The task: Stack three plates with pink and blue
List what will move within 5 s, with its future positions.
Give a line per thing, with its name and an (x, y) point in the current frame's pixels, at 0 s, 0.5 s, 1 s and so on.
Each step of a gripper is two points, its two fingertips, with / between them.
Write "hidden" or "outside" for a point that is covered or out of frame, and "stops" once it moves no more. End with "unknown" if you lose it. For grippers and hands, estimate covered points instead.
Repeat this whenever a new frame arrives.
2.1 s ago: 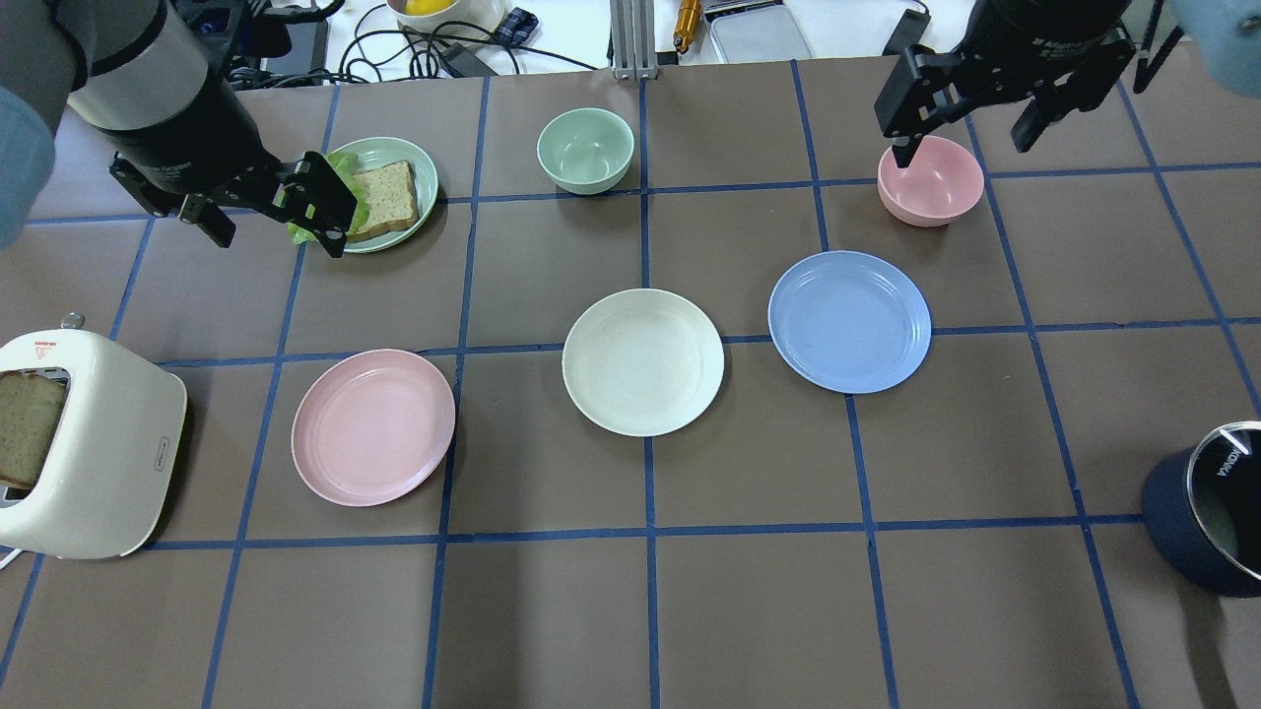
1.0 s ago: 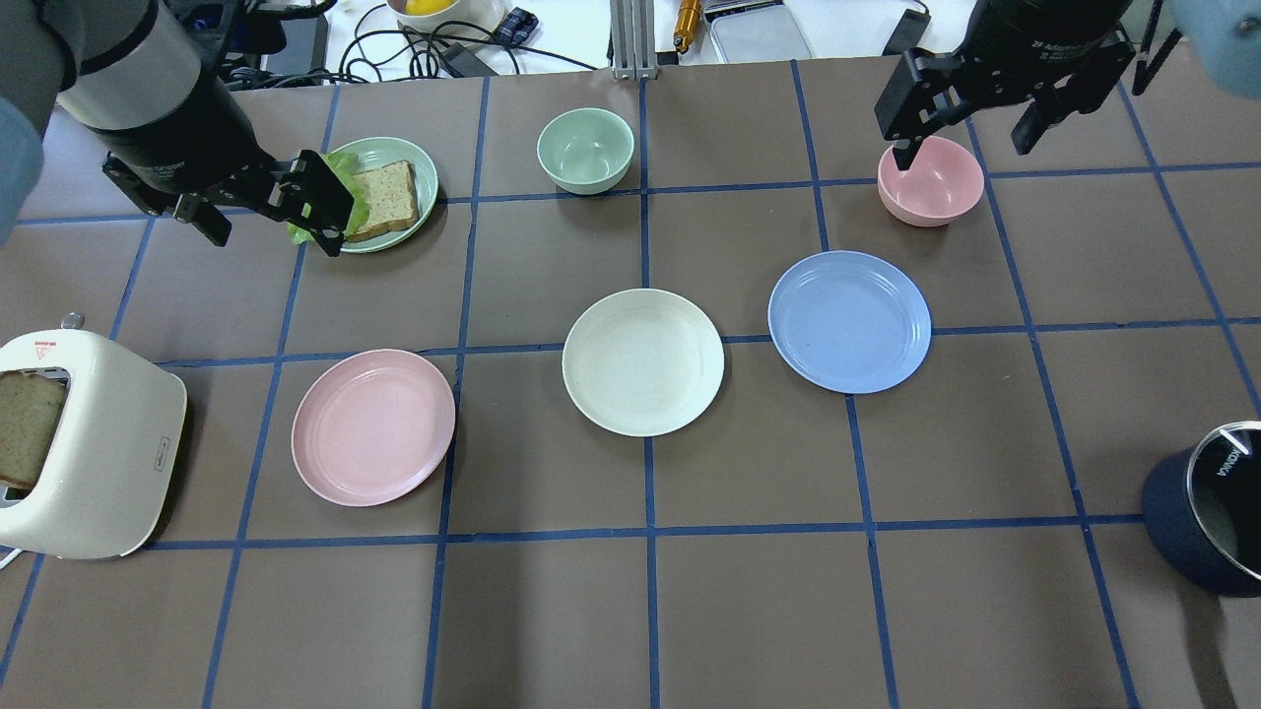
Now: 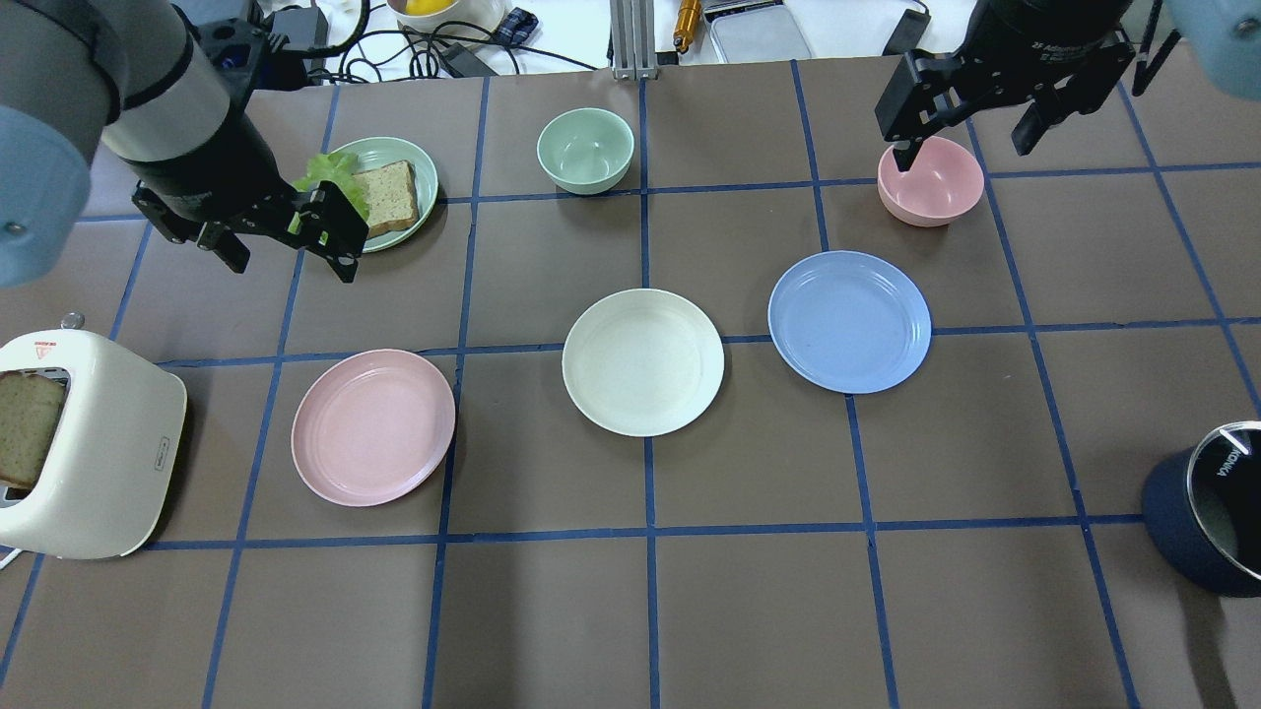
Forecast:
pink plate: (372, 427) (372, 427) (372, 427) (372, 427) (372, 427) (372, 427) (371, 426) (369, 421) (366, 416) (372, 376) (412, 330)
robot's left gripper: (258, 275)/(355, 283) (341, 338)/(422, 351) (378, 392)/(448, 406) (393, 413)/(456, 427) (408, 425)/(465, 438) (417, 432)/(466, 444) (425, 437)/(459, 446) (435, 439)/(450, 443) (440, 436)/(443, 437) (438, 407)/(440, 408) (483, 361)/(486, 363)

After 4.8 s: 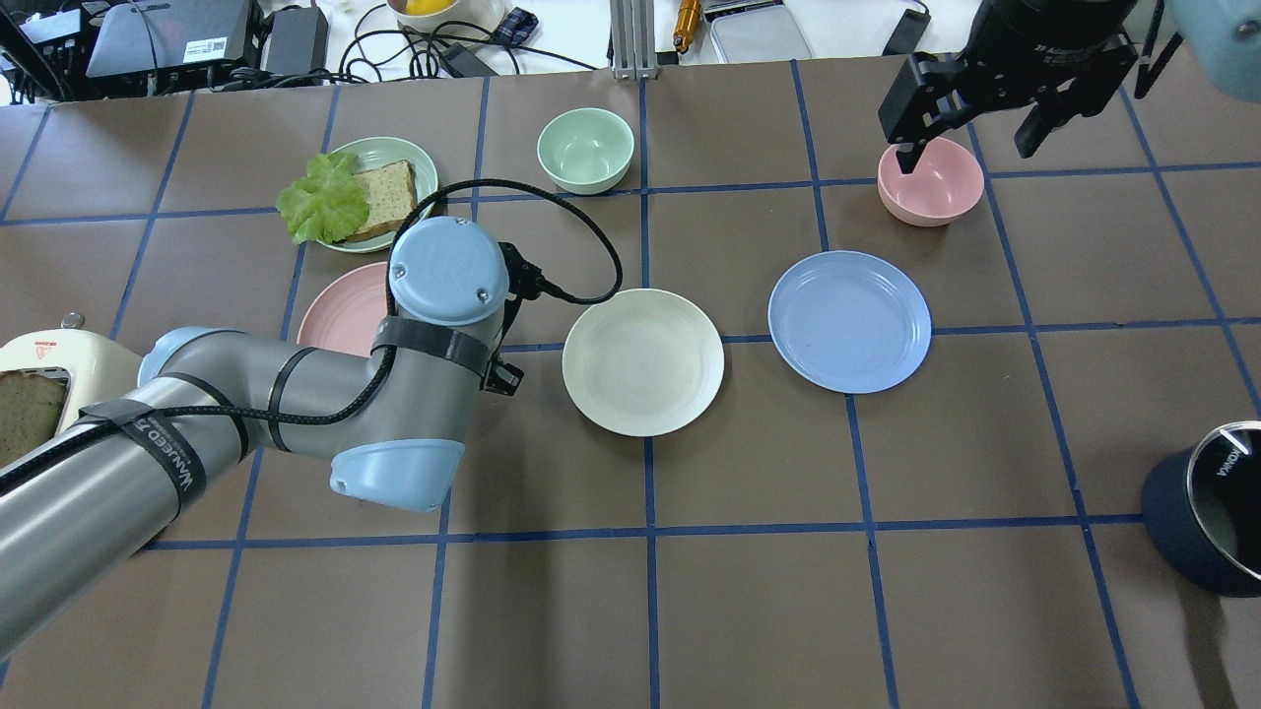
pink plate: (378, 339) (454, 320) (529, 311) (600, 321) (637, 343) (643, 353) stops
robot's left gripper: (458, 377)/(461, 378) (523, 356)/(525, 358) (614, 350)/(616, 352) (685, 367)/(687, 368) (704, 387)/(706, 389) (705, 395)/(707, 396) (703, 396)/(705, 398) (700, 399)/(704, 403) (690, 378)/(721, 403) (664, 316)/(729, 362) (577, 262)/(651, 301)
robot's right gripper: (909, 163)/(1017, 148) (909, 162)/(1018, 147) (909, 161)/(1018, 146) (910, 161)/(1019, 146) (912, 158)/(1021, 143) (916, 150)/(1026, 134) (924, 132)/(1036, 115) (943, 130)/(1057, 121) (951, 128)/(1064, 123) (952, 130)/(1063, 125) (939, 161)/(1039, 157)

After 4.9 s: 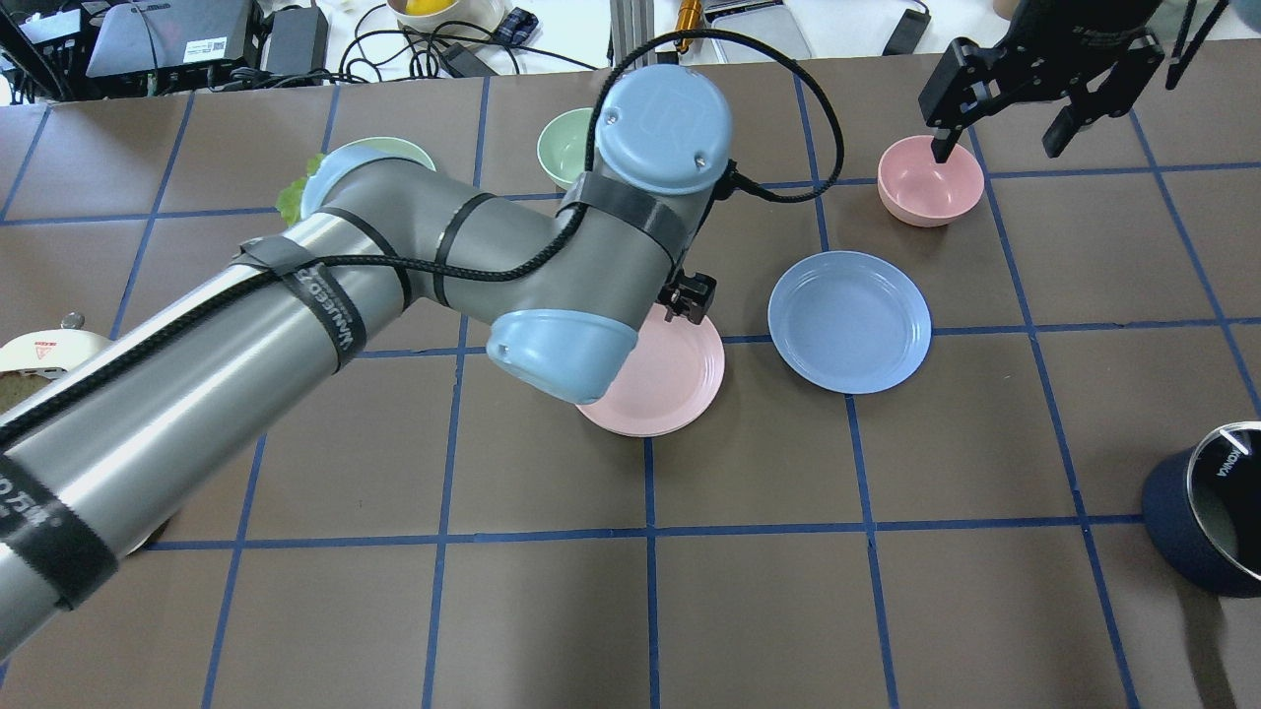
blue plate: (849, 321) (849, 321) (849, 321) (849, 322) (847, 323) (837, 300) (799, 268) (704, 303) (649, 337) (642, 356) (642, 356)
robot's left gripper: (595, 271)/(668, 311) (462, 231)/(544, 261) (336, 218)/(427, 235) (286, 229)/(377, 240) (279, 242)/(371, 252) (267, 251)/(361, 263) stops
robot's right gripper: (943, 152)/(1047, 147) (918, 220)/(1003, 216) (921, 266)/(994, 260) (905, 308)/(959, 305) (915, 322)/(932, 321) (923, 296)/(928, 295) (884, 250)/(887, 250) (778, 282)/(782, 282) (722, 322)/(727, 322) (708, 297)/(761, 293) (778, 179)/(868, 175)

